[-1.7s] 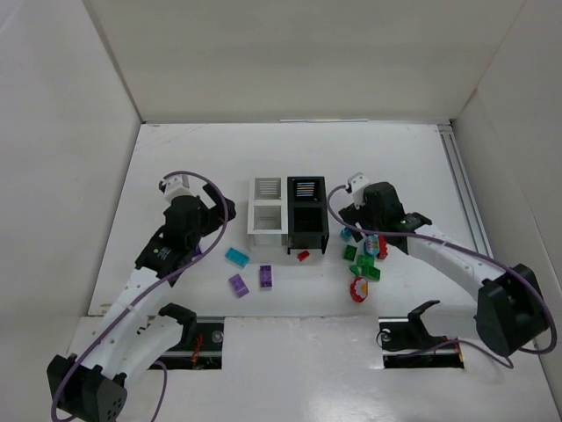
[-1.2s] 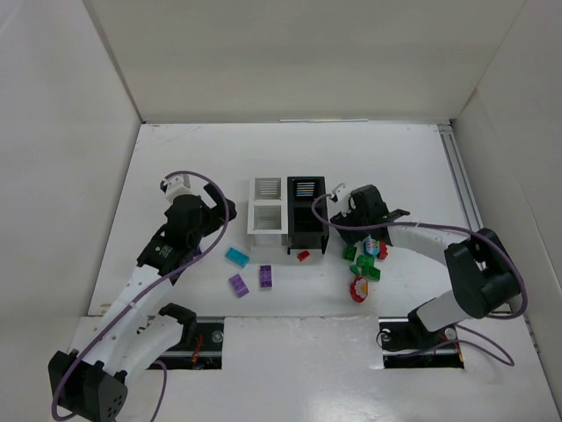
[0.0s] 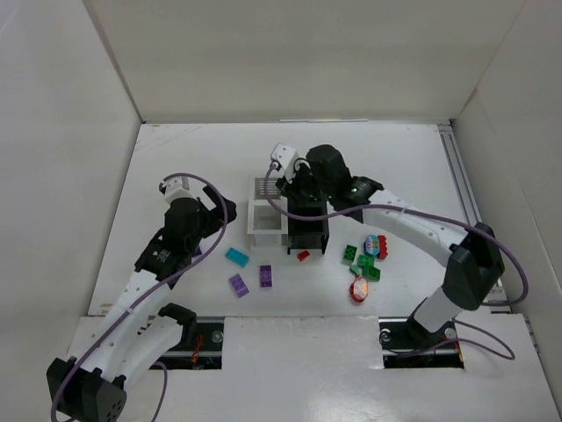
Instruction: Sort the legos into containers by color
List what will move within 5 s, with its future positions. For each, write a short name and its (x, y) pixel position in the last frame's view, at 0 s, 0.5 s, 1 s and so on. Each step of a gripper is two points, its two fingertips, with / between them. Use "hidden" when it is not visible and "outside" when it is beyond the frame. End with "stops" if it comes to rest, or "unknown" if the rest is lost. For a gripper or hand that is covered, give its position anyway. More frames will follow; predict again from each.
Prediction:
long teal brick: (237, 257) (237, 257) (237, 257) (237, 257) (237, 257) (238, 258) (226, 208) (254, 194) hidden (270, 196) hidden
robot's left gripper: (207, 218)/(233, 203) (207, 221)/(233, 206) (211, 236)/(235, 220) (219, 265)/(240, 247) (221, 262)/(236, 245) (227, 256)/(233, 249) (206, 208)/(212, 201) (243, 163)/(252, 158) (248, 161)/(259, 156) (239, 173)/(271, 162) (253, 184)/(286, 183)
robot's right gripper: (281, 191)/(286, 182) (265, 193)/(274, 175) (306, 188)/(325, 167) (361, 203)/(385, 187) (374, 208)/(398, 195) (379, 214)/(403, 201) (382, 213)/(407, 200) (387, 210)/(414, 198) (389, 220)/(416, 209) (398, 230)/(418, 225) (380, 263)/(397, 256)

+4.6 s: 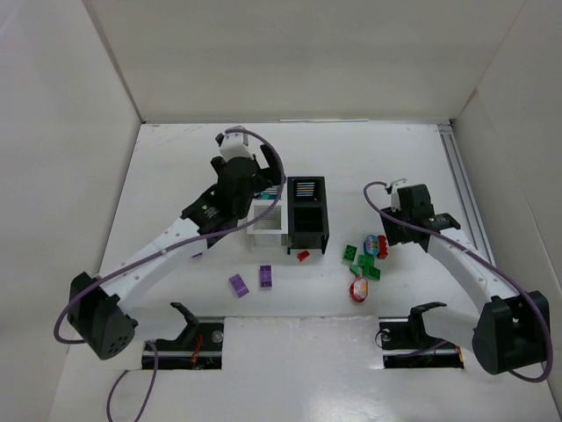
teal oval printed brick: (371, 245) (371, 245) (370, 243) (364, 229) (355, 217) (342, 209) (333, 205) (279, 172) (276, 187) (261, 193) (261, 193)
long red brick: (382, 247) hidden hidden hidden (365, 211) (350, 205) (356, 201) (369, 188) (370, 191) (358, 193) (321, 207)
robot's left gripper: (246, 169)/(279, 162) (254, 185)/(287, 185) (255, 188)/(288, 189) (258, 190)/(290, 191) (316, 202)/(337, 217) (336, 205)/(351, 218) (337, 205)/(344, 210) (280, 173)/(289, 175) (267, 182)/(276, 183) (253, 172)/(281, 175) (227, 187)/(258, 184)
robot's right gripper: (391, 237)/(410, 231) (378, 265)/(395, 259) (375, 257)/(385, 253) (378, 252)/(386, 248) (360, 221)/(367, 214) (346, 220)/(352, 212) (356, 212)/(363, 205) (370, 201)/(378, 195) (372, 201)/(380, 195) (362, 206)/(368, 198) (324, 228)/(327, 219)

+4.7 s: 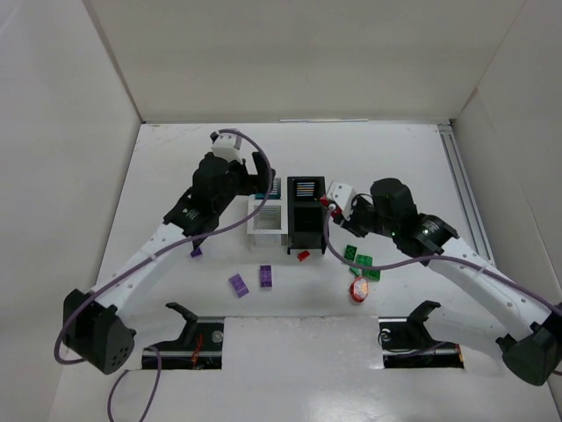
long red brick: (328, 205) (314, 209) (306, 219) (306, 229) stops
purple rounded printed brick: (194, 247) hidden hidden hidden (200, 251) (208, 258) (216, 259) (222, 259) hidden hidden (264, 190)
robot's left gripper: (242, 169)/(273, 170) (220, 200)/(251, 193) (214, 215)/(243, 202) (203, 228)/(230, 210) (187, 244)/(209, 221) (192, 252)/(208, 234) (203, 261)/(221, 243) (220, 266)/(239, 254) (222, 269)/(237, 259) (225, 262)/(234, 256) (237, 201)/(248, 196)
robot's right gripper: (335, 220)/(339, 211) (318, 224)/(321, 215) (314, 227)/(317, 215) (316, 229)/(321, 208) (328, 224)/(341, 193) (331, 221)/(346, 191) (330, 223)/(346, 193) (331, 227)/(346, 197) (331, 228)/(345, 198) (331, 228)/(345, 198) (335, 234)/(352, 206)

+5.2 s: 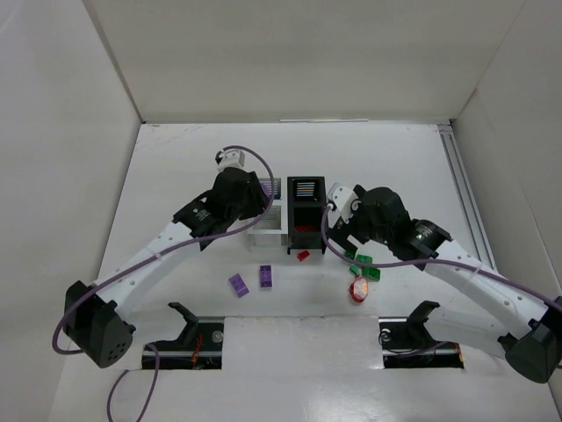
purple rounded printed brick: (264, 190) (273, 220) hidden (265, 229) (265, 229) hidden hidden hidden hidden hidden hidden
robot's left gripper: (255, 202)/(266, 200) (257, 208)/(276, 205) (234, 239)/(264, 228) (225, 287)/(250, 269) (236, 291)/(248, 283) (247, 260)/(256, 255) (258, 210)/(268, 206) (256, 214)/(279, 206) (252, 263)/(285, 260) (259, 279)/(277, 278) (276, 260)/(286, 260)
robot's right gripper: (337, 235)/(354, 208) (340, 239)/(359, 212) (345, 238)/(367, 214) (360, 243)/(387, 228) (365, 239)/(393, 226) (368, 241)/(394, 225) (356, 245)/(378, 223) (345, 255)/(364, 230) (345, 246)/(366, 222) (345, 244)/(366, 221) (350, 242)/(372, 219)

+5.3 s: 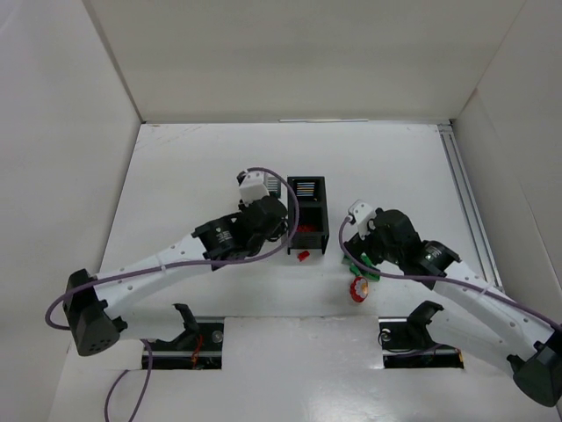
small red brick: (303, 256) (303, 256) hidden hidden hidden hidden hidden hidden hidden hidden (313, 224)
robot's left gripper: (272, 218)/(282, 216) (259, 212)/(276, 210) (244, 216)/(277, 209) (228, 229)/(260, 218) (228, 230)/(260, 220) (231, 232)/(263, 221) (232, 233)/(263, 223) (230, 232)/(262, 222) (232, 232)/(264, 223) (238, 230)/(270, 222) (244, 232)/(276, 227)
robot's right gripper: (351, 256)/(372, 234) (332, 267)/(354, 250) (306, 276)/(326, 267) (292, 270)/(312, 265) (290, 263)/(312, 260) (294, 254)/(307, 253) (295, 262)/(300, 261) (309, 235)/(314, 233) (311, 217)/(327, 210) (316, 232)/(342, 218) (334, 292)/(361, 279)

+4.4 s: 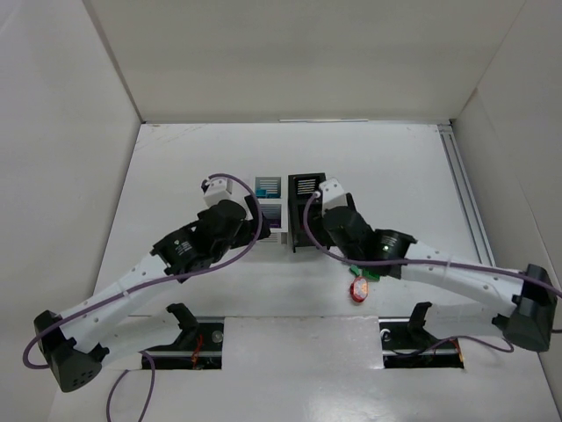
red oval flower brick: (358, 289) (358, 289) (360, 294) (357, 291) (352, 283) hidden hidden hidden hidden (313, 226) (313, 226)
robot's left gripper: (236, 231)/(268, 222) (244, 232)/(276, 227) (247, 233)/(278, 229) (248, 233)/(279, 229) (243, 232)/(275, 228) (240, 233)/(271, 228) (253, 235)/(285, 236) (335, 264)/(358, 281) (363, 269)/(379, 284) (366, 270)/(380, 284) (367, 268)/(386, 285)
robot's right gripper: (314, 225)/(337, 213) (334, 291)/(360, 277) (347, 297)/(375, 290) (361, 297)/(372, 294) (312, 237)/(321, 229) (303, 207)/(312, 198) (314, 205)/(334, 187) (396, 204)/(430, 197) (403, 213)/(437, 205) (410, 213)/(445, 206) (410, 213)/(446, 205)

